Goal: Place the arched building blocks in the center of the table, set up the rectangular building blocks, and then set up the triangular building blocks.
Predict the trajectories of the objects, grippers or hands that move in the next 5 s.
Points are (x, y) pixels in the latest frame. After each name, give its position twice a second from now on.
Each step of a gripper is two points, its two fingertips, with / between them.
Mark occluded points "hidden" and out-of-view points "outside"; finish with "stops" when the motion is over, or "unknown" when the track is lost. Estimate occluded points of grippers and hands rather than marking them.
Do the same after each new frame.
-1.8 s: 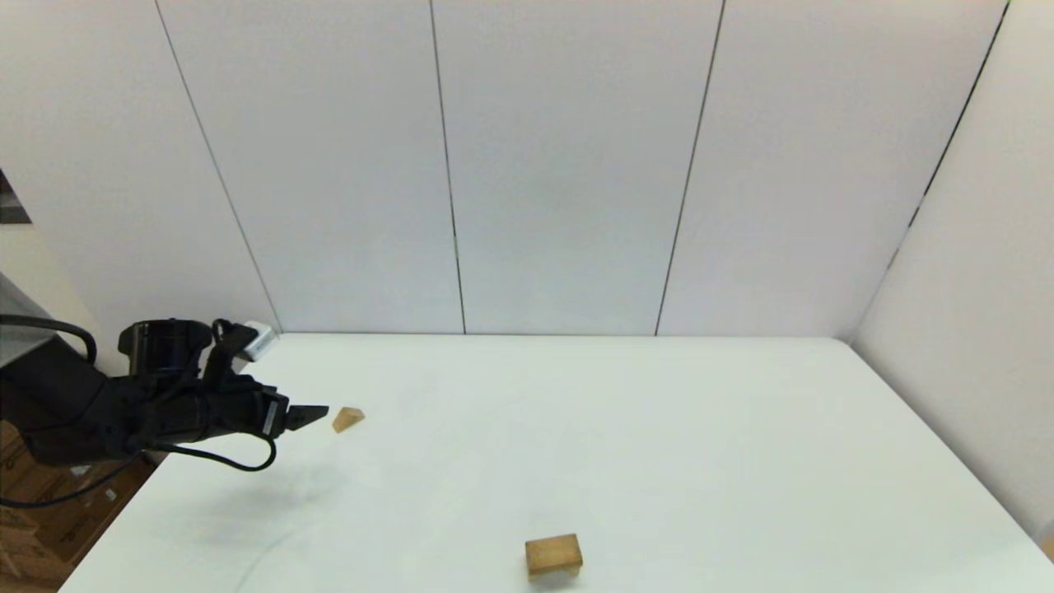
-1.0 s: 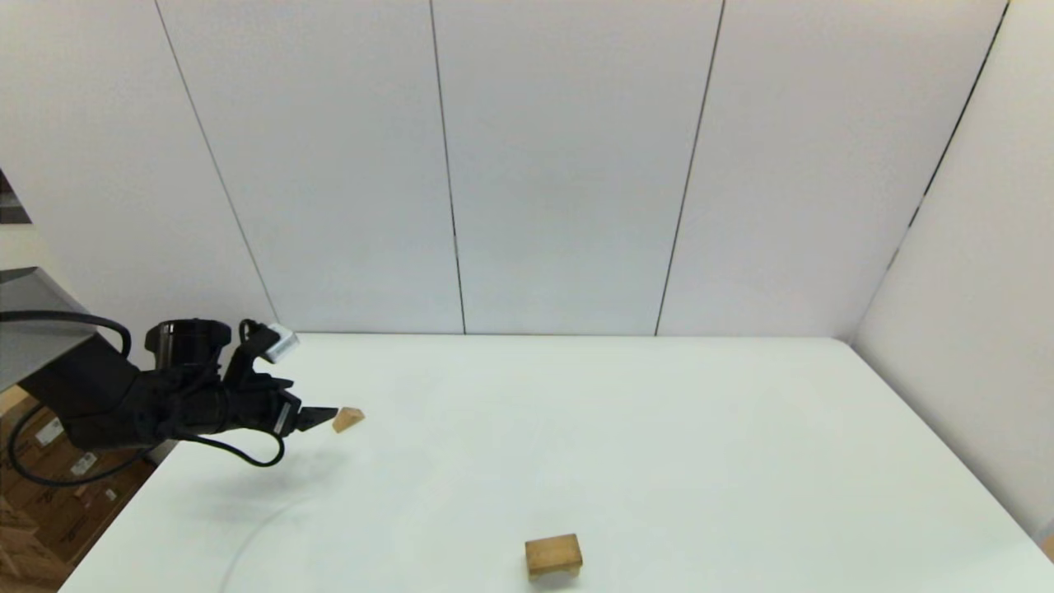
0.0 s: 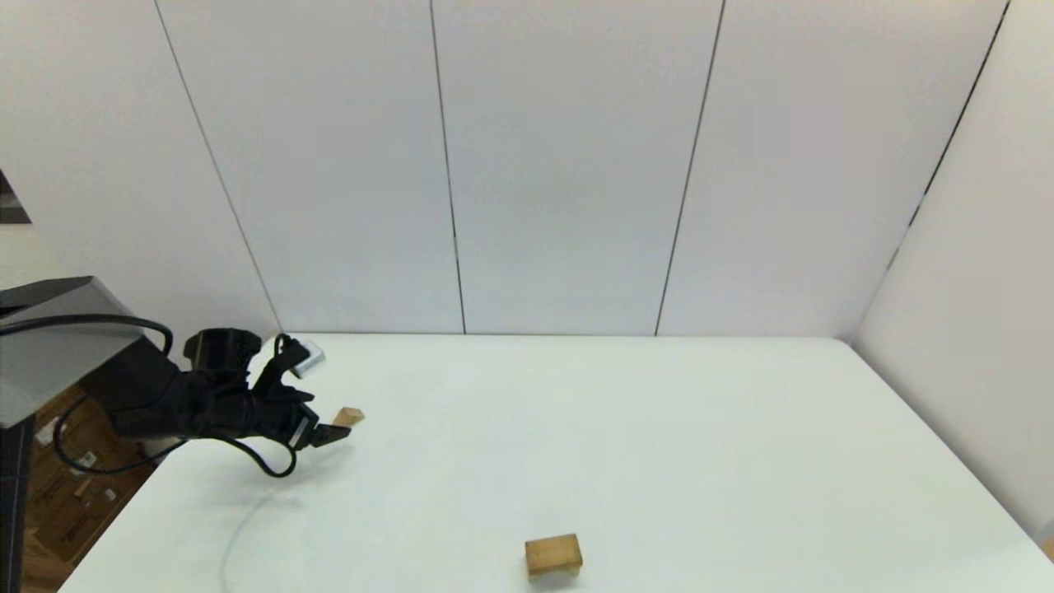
triangular wooden block: (348, 418) (348, 418) (348, 418) (348, 418) (349, 414) (353, 401) stops
robot's left gripper: (312, 401)/(348, 431) (323, 404)/(357, 434) (324, 405)/(358, 435) (323, 401)/(357, 430) (327, 406)/(352, 426) (338, 415)/(339, 416) (336, 414)/(337, 414) (338, 383)/(339, 384) (343, 379)/(344, 380) (347, 378)/(348, 379) (344, 387)/(345, 387)

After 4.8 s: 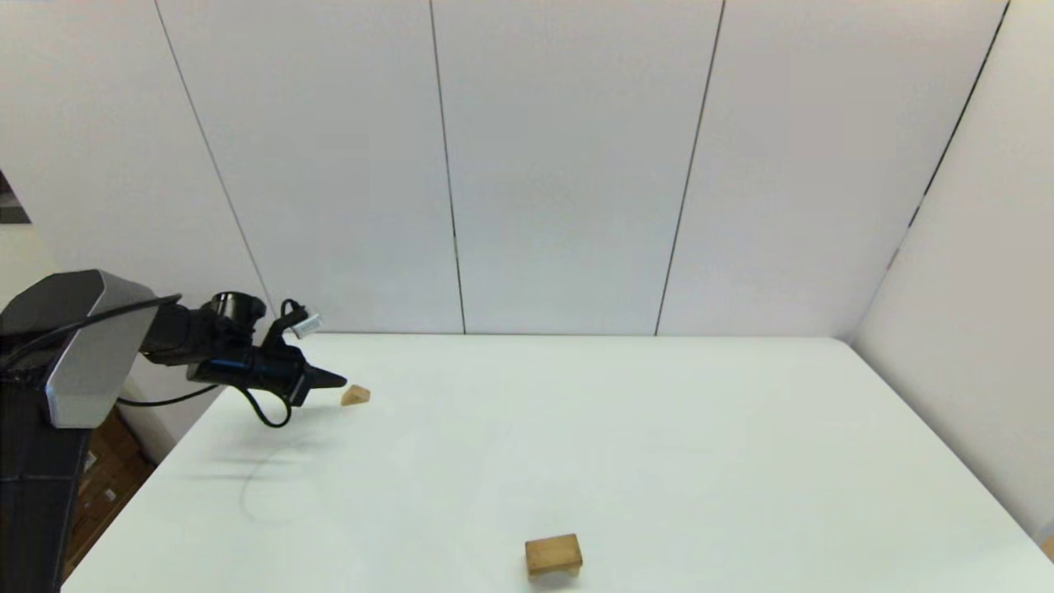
triangular wooden block: (356, 395) (356, 395) (356, 395) (356, 395) (356, 395) (356, 395) (356, 395) (356, 393) (357, 388) (371, 371) (431, 382)
robot's left gripper: (344, 383)/(344, 384) (345, 382)/(345, 382) (345, 375)/(348, 379) (340, 367)/(353, 386) (341, 371)/(354, 399) (342, 379)/(355, 410) (343, 380)/(357, 412) (347, 389)/(354, 405) (350, 393)/(353, 399) (361, 371)/(364, 378) (423, 377)/(425, 387)

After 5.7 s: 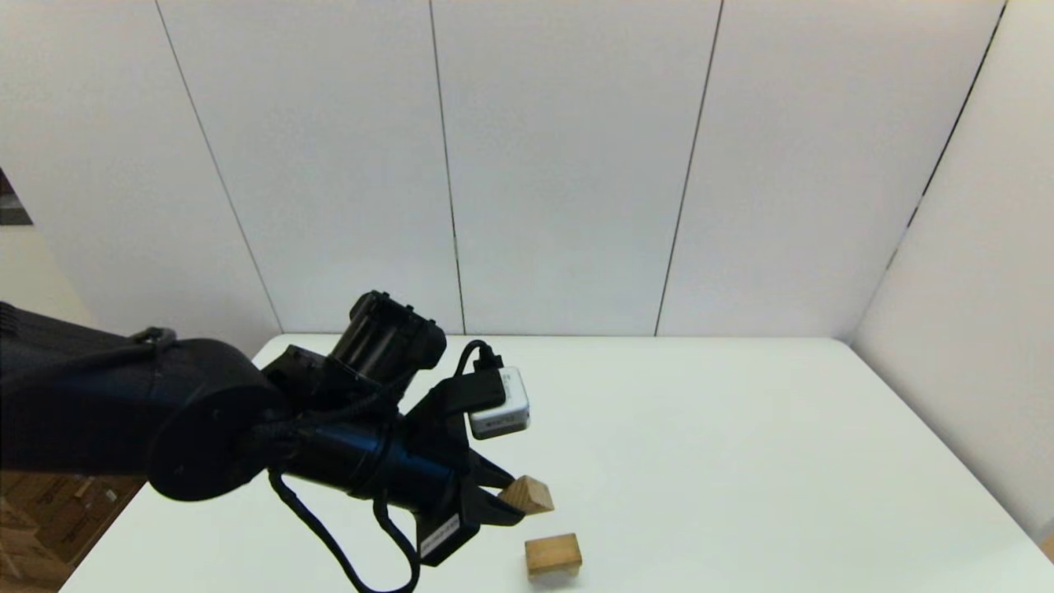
triangular wooden block: (527, 496) (558, 523) (553, 555) (545, 547) (547, 541) (551, 538) (552, 540) (554, 542) (557, 549) (551, 549) (549, 544)
robot's left gripper: (512, 488)/(518, 507) (547, 516)/(554, 534) (543, 545)/(549, 563) (529, 543)/(533, 559) (538, 528)/(543, 544) (538, 533)/(542, 550) (540, 531)/(544, 548) (545, 536)/(549, 552) (544, 539)/(548, 556) (539, 539)/(543, 556) (536, 535)/(540, 551)

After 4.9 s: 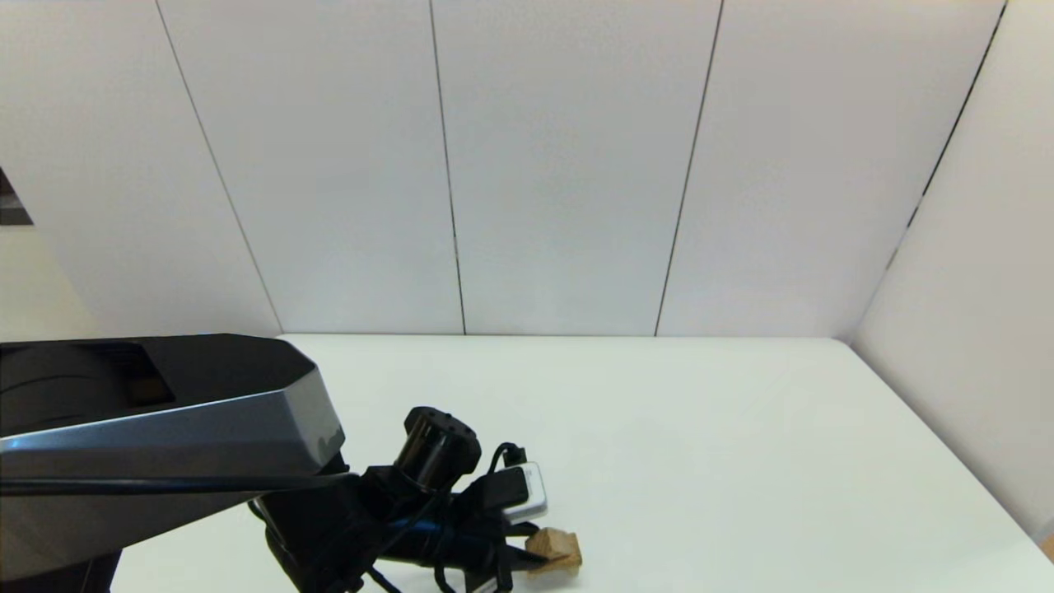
robot's left gripper: (536, 536)/(541, 552) (538, 532)/(543, 548) (541, 532)/(545, 548) (537, 523)/(548, 563) (540, 465)/(564, 529) (472, 317)/(524, 372) (136, 223)/(238, 283) outside outside outside outside

